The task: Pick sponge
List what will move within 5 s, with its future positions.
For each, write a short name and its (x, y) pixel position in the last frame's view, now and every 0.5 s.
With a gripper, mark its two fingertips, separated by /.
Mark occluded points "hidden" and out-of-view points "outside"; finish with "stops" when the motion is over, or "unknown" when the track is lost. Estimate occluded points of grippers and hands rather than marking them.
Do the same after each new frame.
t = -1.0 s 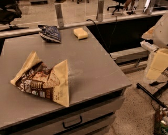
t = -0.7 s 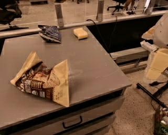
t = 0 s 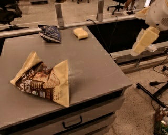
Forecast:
robot gripper with yellow fingers: (133, 54)/(135, 16) (122, 41)/(126, 8) (120, 36)/(126, 2) (110, 32)/(118, 1) (98, 28)/(109, 2) (88, 29)/(102, 6) (81, 31)/(96, 12) (79, 34)/(93, 17) (77, 37)/(91, 21) (77, 40)/(90, 25) (78, 39)/(86, 27)

